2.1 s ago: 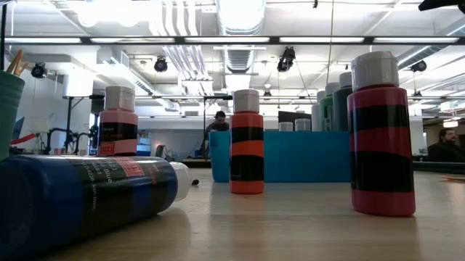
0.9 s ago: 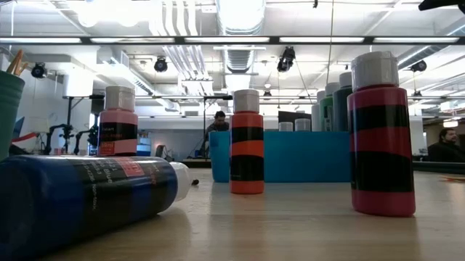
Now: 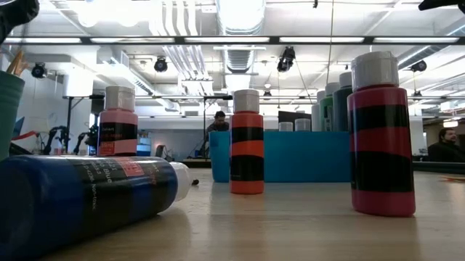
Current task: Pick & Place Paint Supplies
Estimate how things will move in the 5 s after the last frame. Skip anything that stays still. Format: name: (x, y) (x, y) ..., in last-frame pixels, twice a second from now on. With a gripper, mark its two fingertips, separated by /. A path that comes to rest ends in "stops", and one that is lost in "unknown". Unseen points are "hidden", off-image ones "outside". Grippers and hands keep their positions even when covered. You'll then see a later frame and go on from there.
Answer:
thin paintbrush: hidden hidden hidden (4, 36) (4, 45) (2, 52) (1, 60) (2, 72) (4, 83) (7, 91) (7, 91)
robot's left gripper: outside outside outside outside (14, 16)/(13, 15) (0, 35)/outside outside outside (7, 42)/outside outside outside

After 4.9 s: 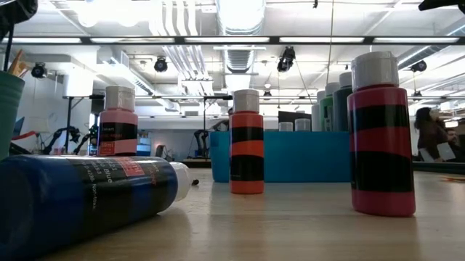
robot's left gripper: outside outside outside (155, 36)/(162, 28) (122, 68)/(135, 63) (111, 98)/(123, 97) (99, 133)/(112, 131) (92, 154)/(107, 151) (95, 169)/(112, 165) (94, 173)/(108, 171) (96, 173)/(98, 173)

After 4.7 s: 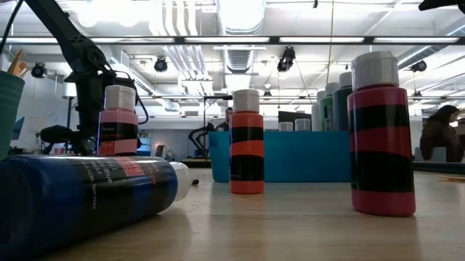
wide flat paintbrush: hidden hidden (138, 86) (109, 36) hidden hidden (62, 7) (33, 5) (14, 10) (10, 25) (11, 48)
robot's left gripper: (95, 173)/(104, 172) (101, 172)/(102, 172) (135, 126)/(136, 126) (134, 18)/(134, 18) outside outside outside outside outside outside outside

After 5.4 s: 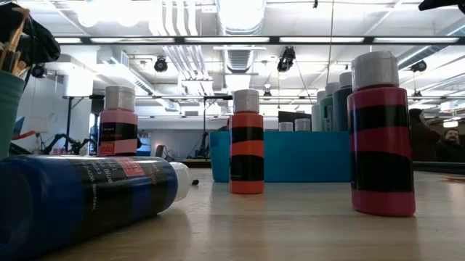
wide flat paintbrush: (7, 59) (7, 73) (6, 78) (10, 82) stops
robot's left gripper: (13, 7)/(13, 7) (12, 30)/(12, 30) (14, 36)/(10, 33) (28, 13)/outside outside outside (141, 33)/(148, 21) (130, 79)/(143, 73) (135, 96)/(148, 92) (135, 112)/(150, 107) (138, 113)/(152, 108)

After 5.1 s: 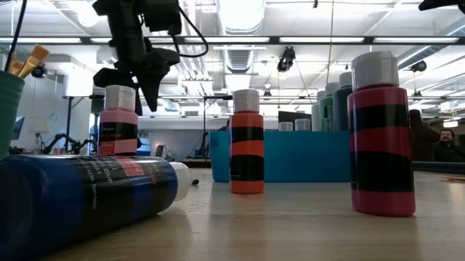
robot's left gripper: (140, 113)/(153, 108) (138, 124)/(151, 120) (134, 126)/(147, 123) (134, 126)/(147, 122) (134, 126)/(147, 122) (134, 126)/(147, 122) (131, 126)/(143, 122) (130, 126)/(143, 122) (132, 127)/(145, 123) (138, 143)/(151, 140) (137, 162)/(151, 162)

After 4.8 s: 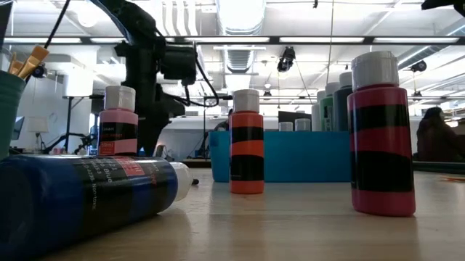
robot's left gripper: (136, 155)/(149, 154) (137, 171)/(151, 173) (143, 173)/(151, 173) (146, 173)/(147, 173) (168, 118)/(168, 118) (179, 10)/(179, 10) outside outside outside outside outside

